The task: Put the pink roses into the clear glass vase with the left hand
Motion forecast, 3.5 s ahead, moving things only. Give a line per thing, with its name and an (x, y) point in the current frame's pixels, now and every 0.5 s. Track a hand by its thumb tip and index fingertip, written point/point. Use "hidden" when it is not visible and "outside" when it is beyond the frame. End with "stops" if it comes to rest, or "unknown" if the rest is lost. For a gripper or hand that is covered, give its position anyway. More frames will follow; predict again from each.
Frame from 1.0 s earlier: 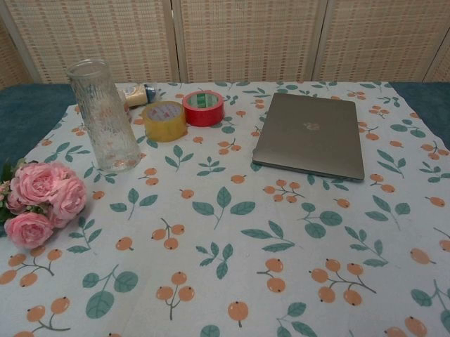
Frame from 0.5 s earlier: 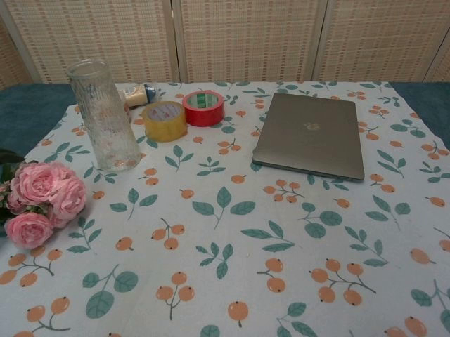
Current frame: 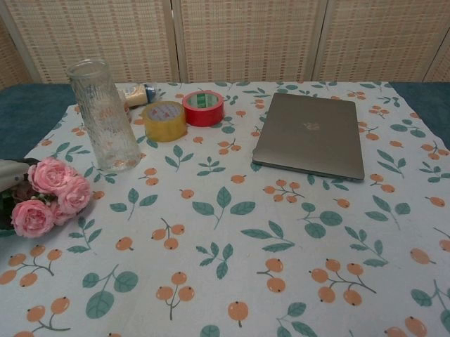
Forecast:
pink rose bouquet: (44, 197) (40, 173) (28, 98) (28, 36) (58, 24) (69, 32) (89, 38) (84, 39)
left robot hand: (37, 171)/(14, 204) (37, 169)/(13, 201) outside outside outside (67, 31)/(62, 15) (79, 73)/(64, 17) outside

